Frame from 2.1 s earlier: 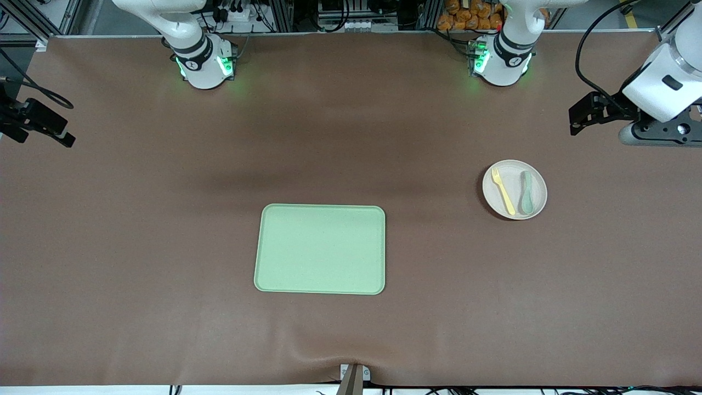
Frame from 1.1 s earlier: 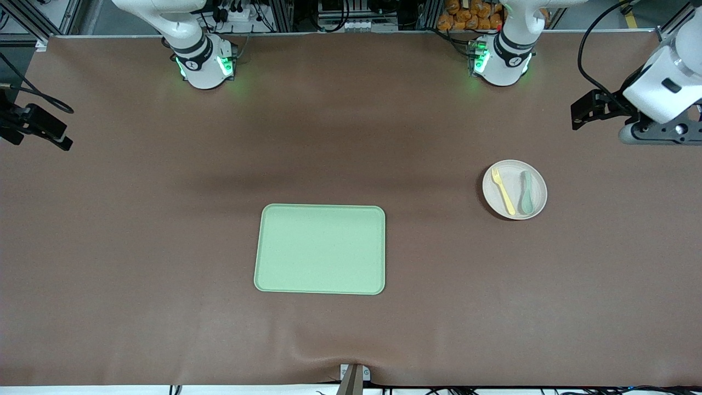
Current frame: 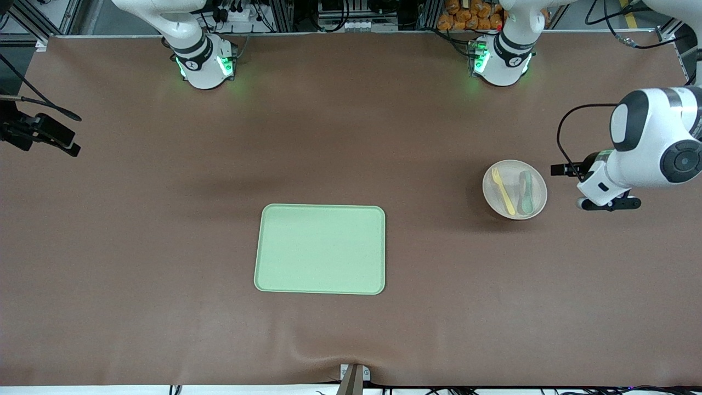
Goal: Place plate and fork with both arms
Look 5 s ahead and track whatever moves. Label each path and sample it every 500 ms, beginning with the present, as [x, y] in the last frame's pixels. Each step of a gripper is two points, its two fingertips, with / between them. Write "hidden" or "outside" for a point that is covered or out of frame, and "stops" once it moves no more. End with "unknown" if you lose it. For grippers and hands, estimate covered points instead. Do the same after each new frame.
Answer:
round beige plate: [514, 190] [514, 190] [514, 190] [514, 190] [515, 190] [515, 191] [507, 198] [492, 207] [461, 218] [401, 235] [350, 248]
yellow fork: [503, 192] [503, 192] [503, 192] [503, 192] [504, 191] [504, 192] [496, 200] [481, 211] [450, 222] [391, 239] [341, 252]
grey-green spoon: [526, 193] [526, 193] [526, 193] [526, 193] [528, 193] [527, 193] [521, 201] [507, 211] [478, 220] [418, 234] [367, 247]
robot's left gripper: [555, 171]/[589, 169] [550, 191]/[579, 190] [539, 192]/[567, 192] [536, 191]/[564, 191] [539, 191]/[555, 191] [541, 192]/[544, 192] [538, 199]/[541, 199] [526, 205]/[528, 205] [501, 214]/[503, 214] [430, 230]/[432, 230] [373, 239]/[375, 239]
robot's right gripper: [32, 147]/[76, 152] [32, 147]/[76, 152] [32, 147]/[76, 152] [33, 147]/[77, 152] [33, 148]/[77, 153] [33, 147]/[77, 152] [35, 147]/[79, 152] [35, 147]/[79, 152] [37, 145]/[80, 150] [41, 143]/[83, 148] [51, 151]/[93, 155]

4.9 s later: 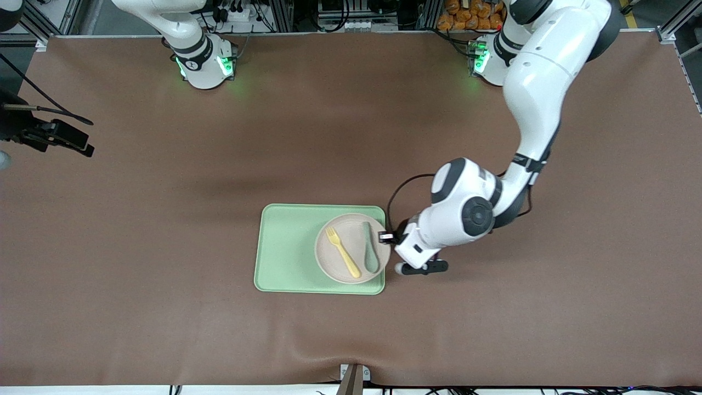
round beige plate: [352, 249] [344, 247] [335, 244] stops
yellow fork: [343, 252] [335, 250] [327, 247] [325, 247] stops
grey-green spoon: [370, 248] [360, 246] [351, 243] stops
robot's left gripper: [386, 240]/[387, 240] [367, 241]/[369, 240] [361, 236]/[363, 236] [355, 241]/[368, 240] [377, 257]/[406, 254] [480, 247]/[515, 243] [559, 189]/[601, 187] [600, 143]/[648, 144] [597, 125]/[644, 126] [586, 127]/[634, 127] [584, 130]/[631, 130]
robot's right gripper: [48, 148]/[90, 152] [80, 168]/[118, 172] [136, 197]/[171, 197] [184, 220]/[220, 217] [231, 237]/[265, 235] [279, 256]/[311, 250] [303, 258]/[327, 252] [310, 258]/[331, 253] [310, 258]/[328, 253] [316, 254]/[330, 250] [321, 253]/[326, 252]

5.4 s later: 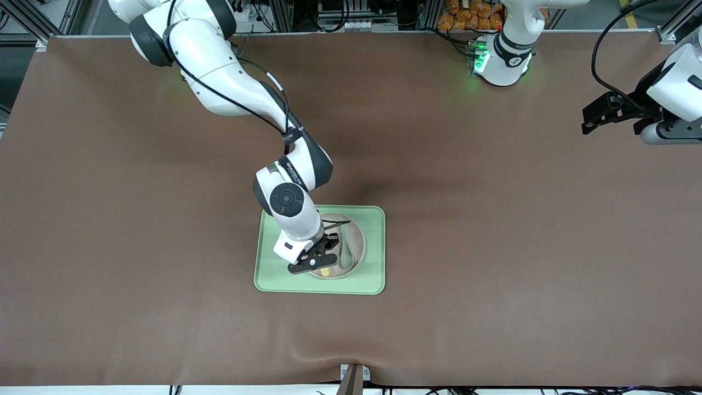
yellow fork: [318, 251] [290, 266] [276, 264] [278, 256] stops
robot's right gripper: [318, 254]/[323, 253] [288, 269]/[294, 269] [270, 266]/[276, 266] [275, 257]/[280, 257] [266, 258]/[286, 259] [218, 261]/[249, 264] [129, 244]/[163, 245] [62, 182]/[105, 182] [36, 144]/[83, 144] [39, 151]/[86, 151] [45, 154]/[92, 154]

